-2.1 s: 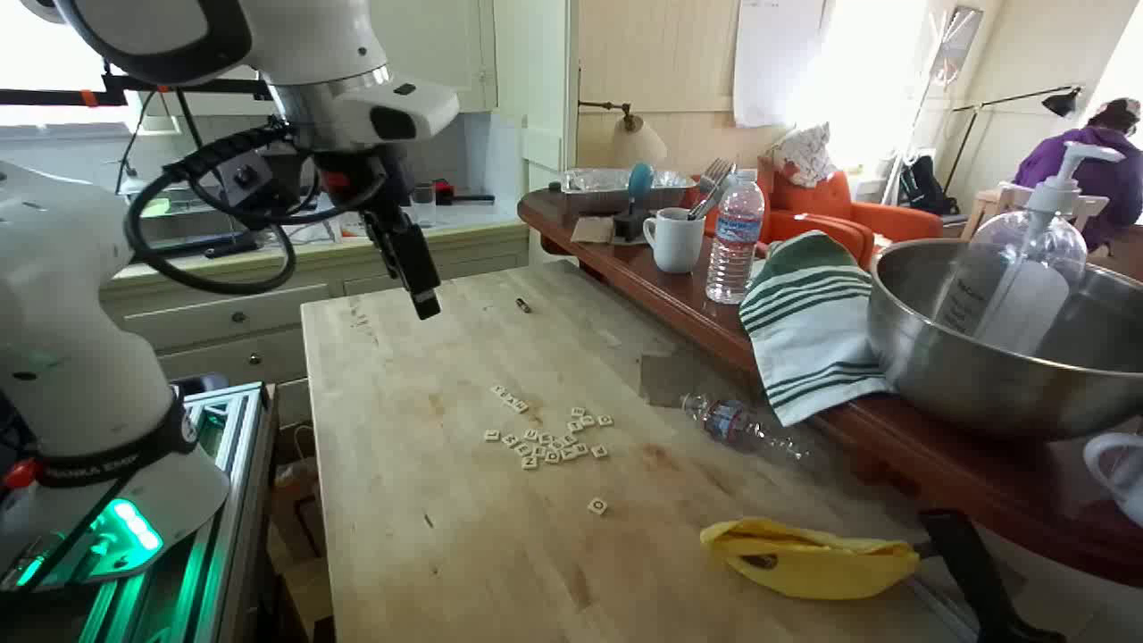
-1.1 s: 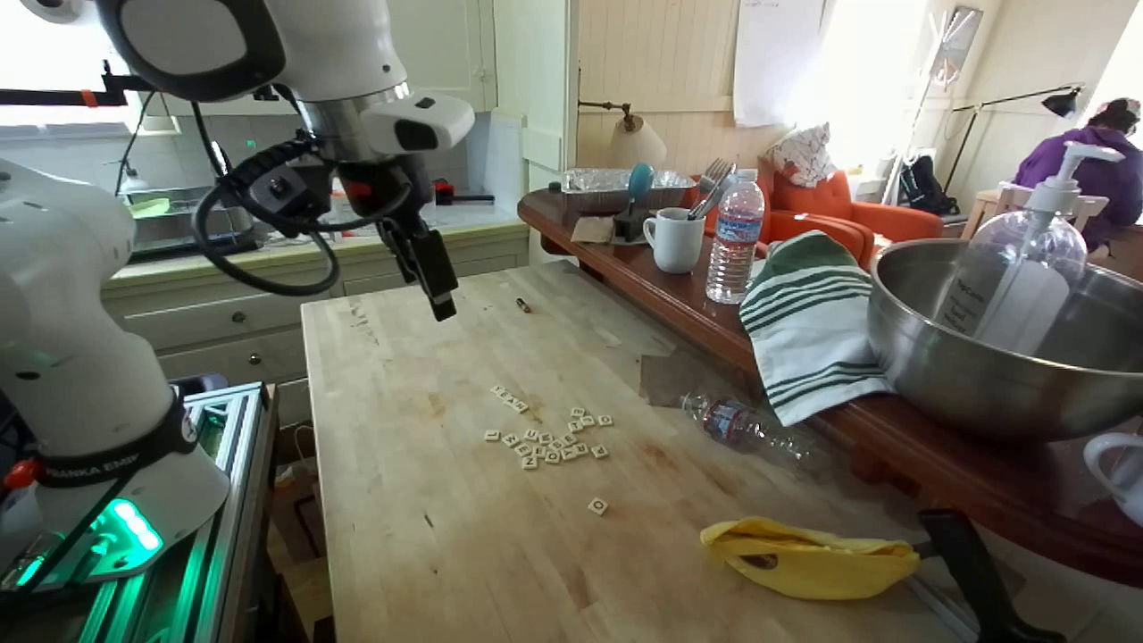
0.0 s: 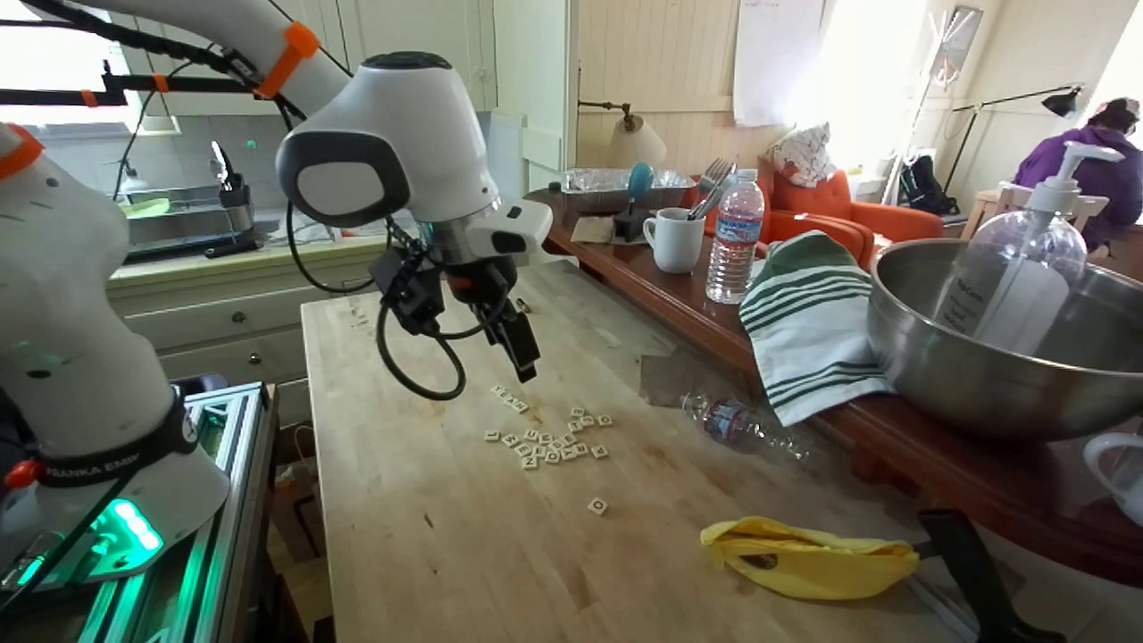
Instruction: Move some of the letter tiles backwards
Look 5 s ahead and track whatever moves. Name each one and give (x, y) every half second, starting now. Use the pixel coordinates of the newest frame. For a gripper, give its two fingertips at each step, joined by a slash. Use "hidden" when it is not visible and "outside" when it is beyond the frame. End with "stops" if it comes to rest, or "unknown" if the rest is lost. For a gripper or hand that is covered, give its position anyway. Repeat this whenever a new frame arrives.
cream letter tile: (605, 420) (605, 420) (605, 420) (605, 420) (605, 420) (605, 420) (606, 418) (607, 415) (602, 404) (595, 389) (588, 380)
gripper: (527, 378)/(498, 344) (533, 384)/(504, 350) (574, 385)/(546, 352) (605, 399)/(579, 369) (604, 409)/(594, 398) (606, 412)/(606, 412) (607, 415)/(607, 415) (612, 414)/(612, 414) (604, 398)/(603, 398) (594, 384)/(594, 384) (588, 376)/(588, 376)

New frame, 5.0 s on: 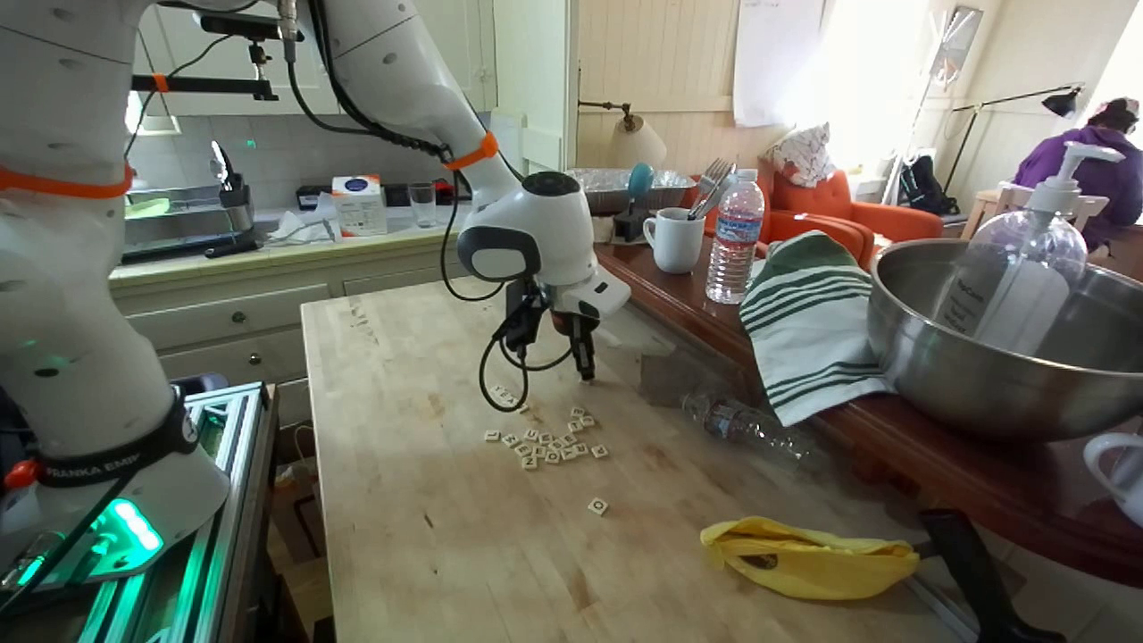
cream letter tile: (530, 434) (530, 434) (530, 434) (530, 434) (530, 434) (530, 434) (530, 434) (531, 433) (532, 429) (547, 415) (569, 400)
gripper: (588, 376)/(588, 376) (587, 376)/(587, 375) (587, 372)/(587, 372) (582, 372)/(582, 372) (559, 393)/(559, 393) (545, 415)/(544, 415) (535, 425)/(535, 424) (533, 434)/(533, 433) (534, 426)/(534, 426) (552, 411)/(551, 411) (573, 400)/(573, 400)

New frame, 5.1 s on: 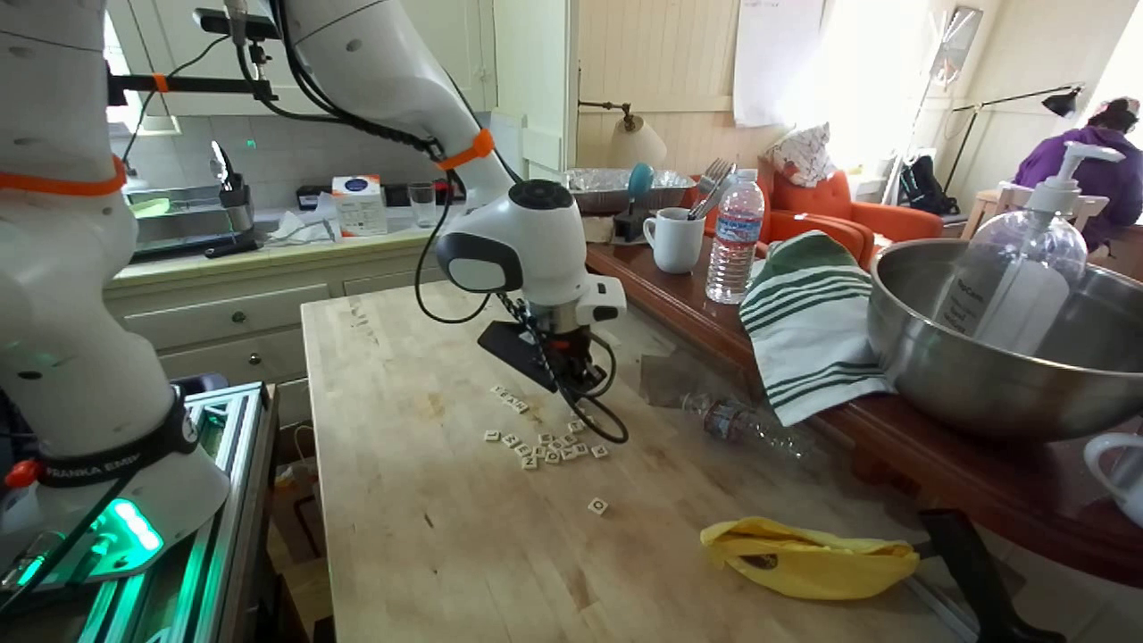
gripper: (575, 399)/(575, 399) (582, 392)/(581, 392) (589, 390)/(588, 390) (594, 387)/(594, 387) (594, 385)/(594, 385) (592, 383)/(592, 383) (591, 382)/(591, 381) (591, 381)/(590, 381) (590, 381)/(589, 380) (586, 381)/(586, 381) (583, 374)/(583, 374)

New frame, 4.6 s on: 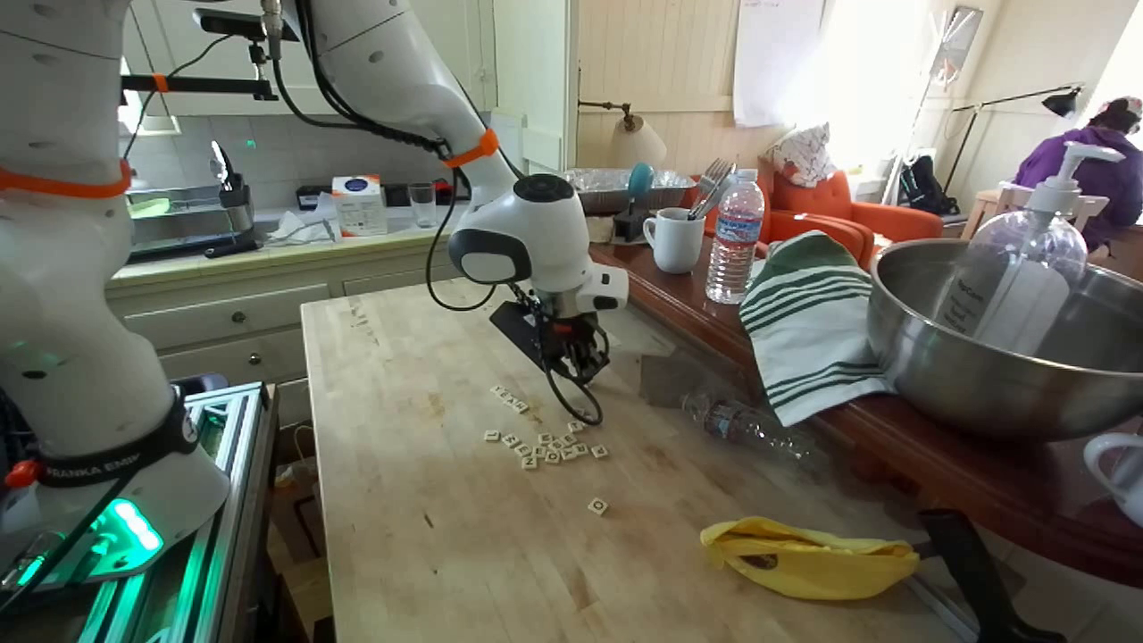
cream letter tile: (575, 427) (575, 427) (575, 427) (575, 427) (575, 427) (573, 427) (564, 425) (552, 415) (551, 400) stops
gripper: (586, 380)/(585, 379) (581, 378)/(581, 377) (570, 407)/(570, 406) (576, 415)/(576, 414) (574, 419)/(574, 419) (567, 426)/(566, 425) (562, 424)/(562, 424) (548, 415)/(547, 414) (549, 399)/(549, 399) (553, 390)/(552, 389) (557, 386)/(557, 386)

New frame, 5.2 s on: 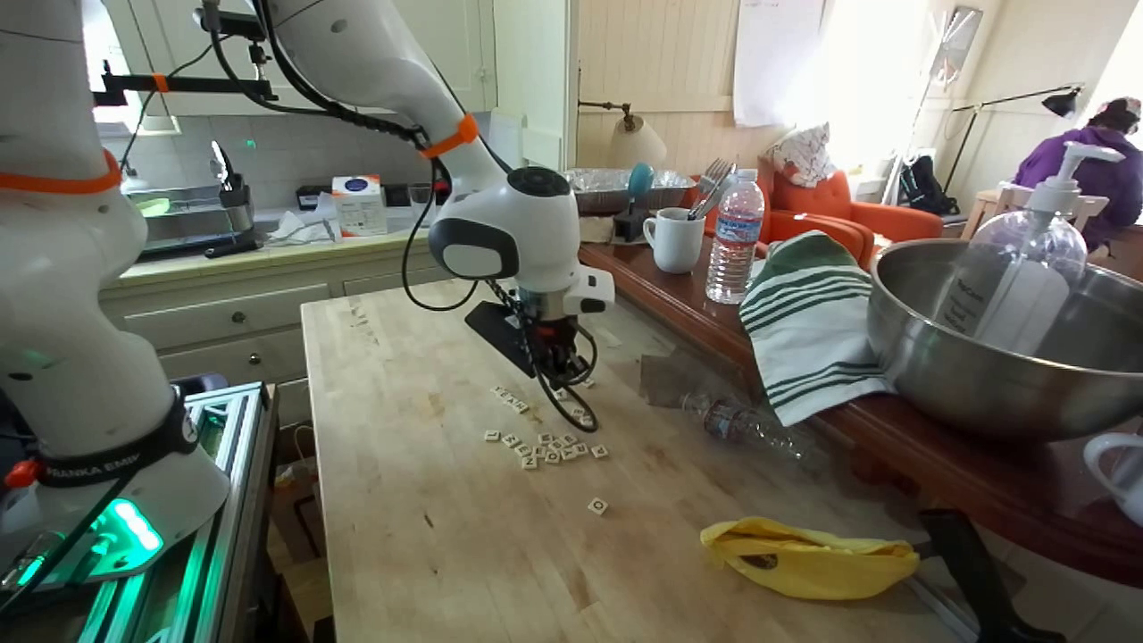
cream letter tile: (557, 395) (557, 395) (557, 395) (560, 398) (573, 400) (584, 398) (589, 394) stops
gripper: (557, 387)/(557, 386) (558, 389)/(558, 389) (558, 393)/(558, 393) (559, 398)/(559, 398) (573, 400)/(573, 399) (585, 399)/(585, 399) (588, 396)/(588, 395) (587, 392)/(587, 391) (589, 388)/(589, 388) (596, 379)/(595, 379) (598, 386)/(598, 385)

